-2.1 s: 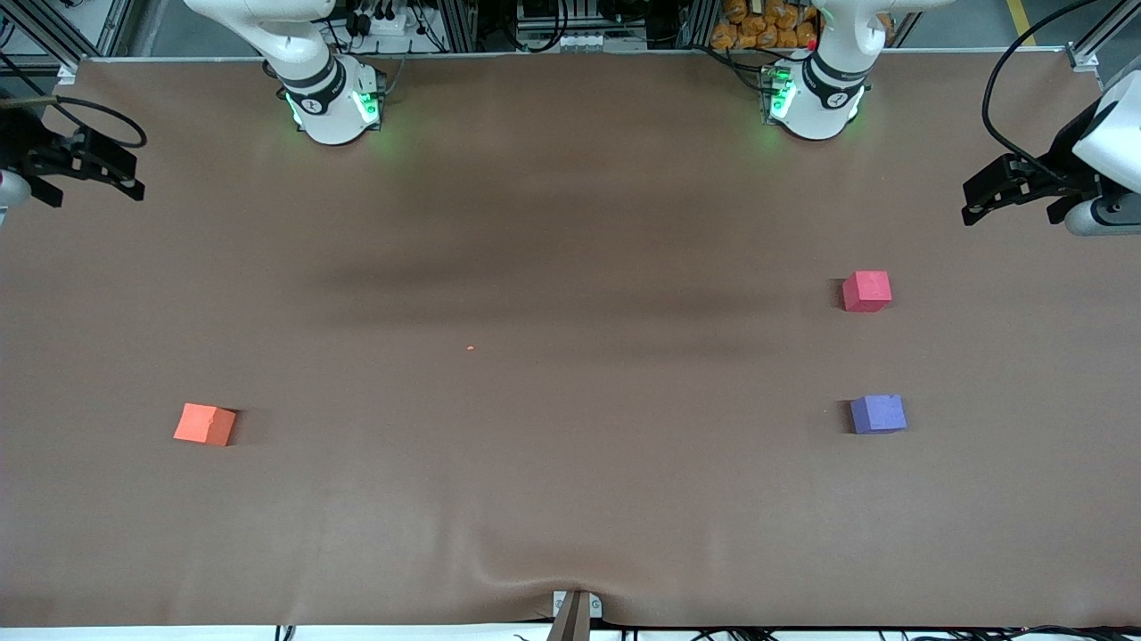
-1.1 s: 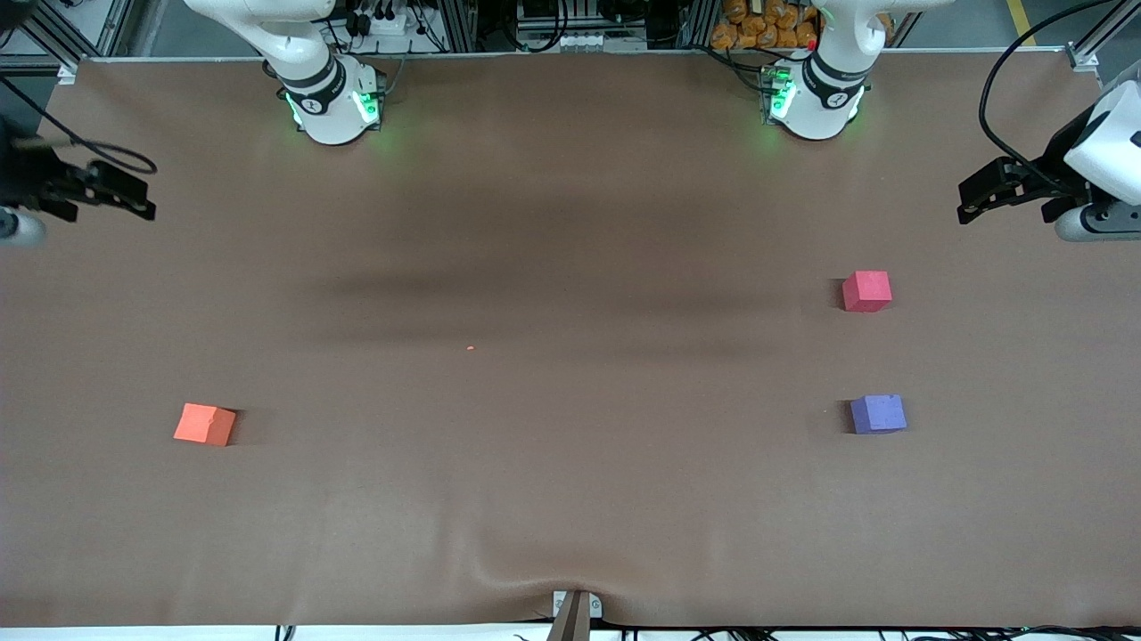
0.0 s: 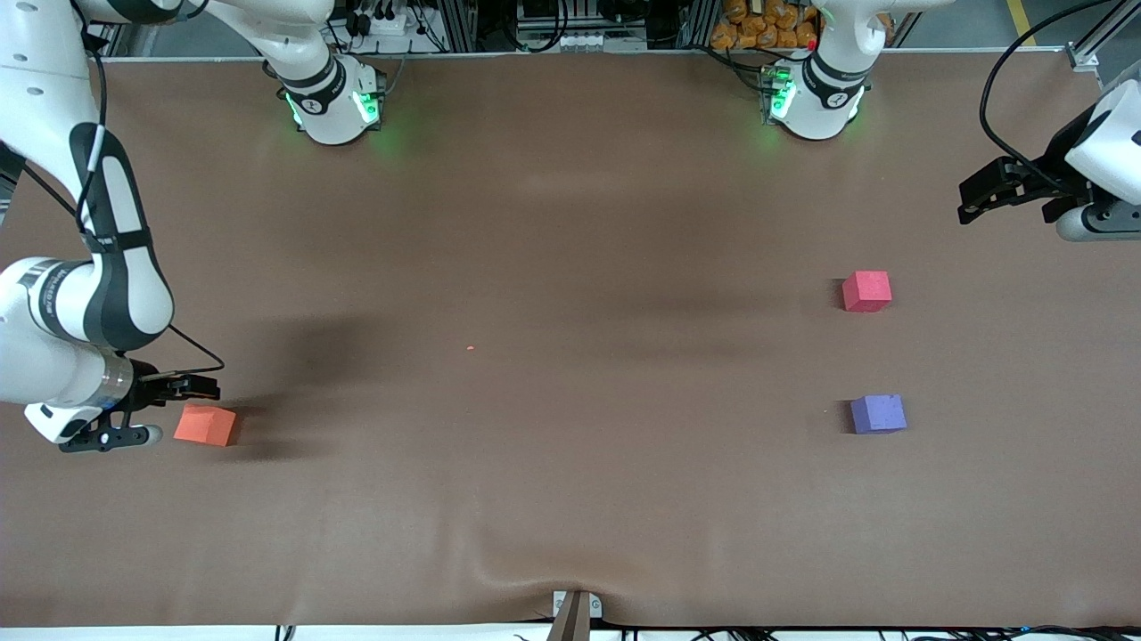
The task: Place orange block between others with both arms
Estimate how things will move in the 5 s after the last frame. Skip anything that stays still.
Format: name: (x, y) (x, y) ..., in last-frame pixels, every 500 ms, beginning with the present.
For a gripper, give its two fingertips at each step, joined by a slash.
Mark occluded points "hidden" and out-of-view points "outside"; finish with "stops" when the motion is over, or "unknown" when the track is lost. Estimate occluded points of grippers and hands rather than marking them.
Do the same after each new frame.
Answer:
orange block: (205, 424) (205, 424) (205, 424) (226, 414) (260, 396) (386, 367) (502, 357) (557, 352) (567, 351) stops
robot's left gripper: (964, 218)/(1041, 216) (965, 218)/(1042, 216) (965, 218)/(1042, 216) (965, 218)/(1043, 216) (968, 217)/(1045, 215) (970, 217)/(1048, 214) (985, 218)/(1063, 214) (980, 220)/(1058, 217) (977, 224)/(1055, 221) (940, 241)/(1016, 241) (800, 281)/(868, 285)
robot's right gripper: (164, 400)/(214, 394) (167, 410)/(217, 404) (170, 425)/(220, 420) (181, 427)/(213, 424) (216, 405)/(243, 400) (365, 369)/(393, 363) (492, 352)/(519, 349) (546, 348)/(571, 347) (546, 352)/(582, 351) (477, 380)/(528, 387) (338, 352)/(397, 362)

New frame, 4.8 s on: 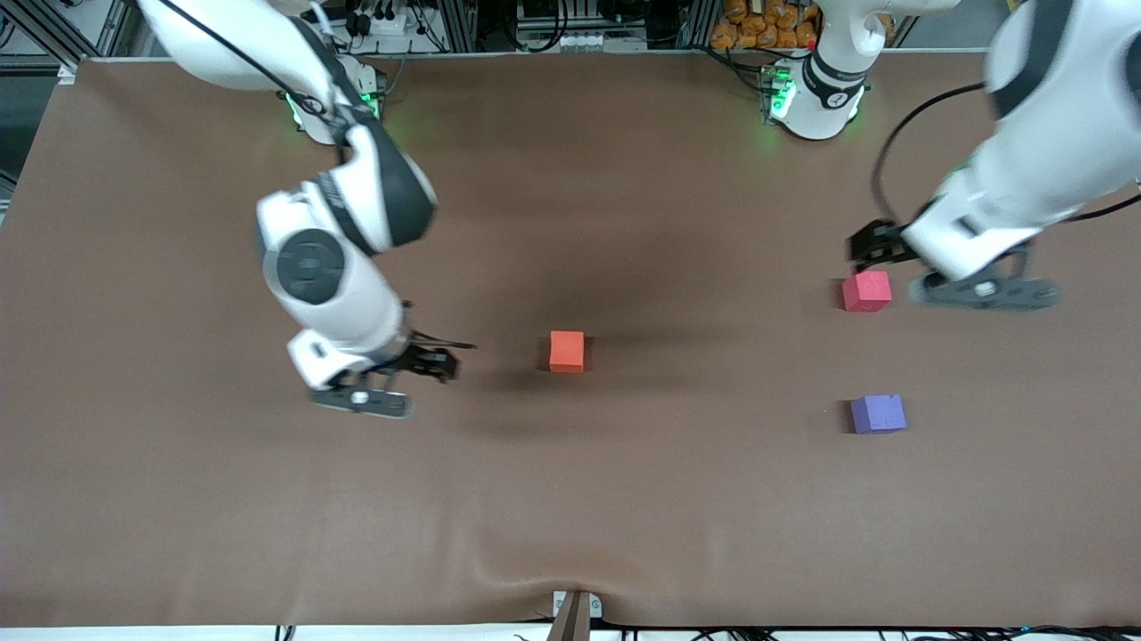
orange block: (567, 351) (567, 351) (567, 351) (567, 351) (567, 351) (567, 351) (567, 351) hidden (827, 379) (862, 367) (878, 360)
robot's left gripper: (860, 267)/(931, 271) (691, 286)/(754, 288) (591, 292)/(647, 294) (551, 325)/(602, 326) (542, 335)/(590, 336) (545, 344)/(592, 346) (553, 348)/(587, 349) (636, 382)/(667, 380) (802, 381)/(834, 380) (851, 365)/(883, 362) (864, 358)/(893, 356)
robot's right gripper: (385, 367)/(441, 376) (259, 340)/(319, 348) (178, 331)/(241, 330) (132, 315)/(199, 306) (89, 281)/(161, 273) (130, 254)/(200, 249) (117, 248)/(189, 236) (88, 242)/(165, 227) (102, 224)/(174, 219) (86, 223)/(157, 220) (86, 222)/(158, 219)

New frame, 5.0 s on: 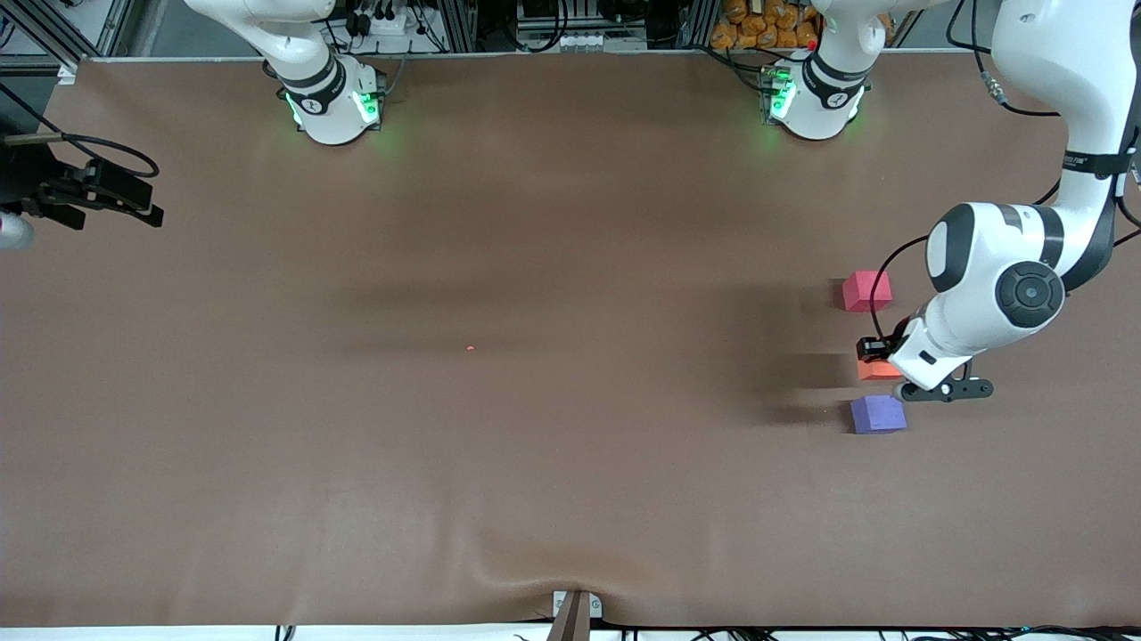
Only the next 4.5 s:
robot's left gripper: (866, 358)/(895, 356) (867, 354)/(894, 353) (860, 353)/(887, 352) (863, 351)/(890, 350) (859, 353)/(885, 352) (857, 353)/(883, 352) (850, 357)/(896, 355) (883, 362)/(939, 360) (941, 321)/(1013, 319) (967, 271)/(1047, 269)

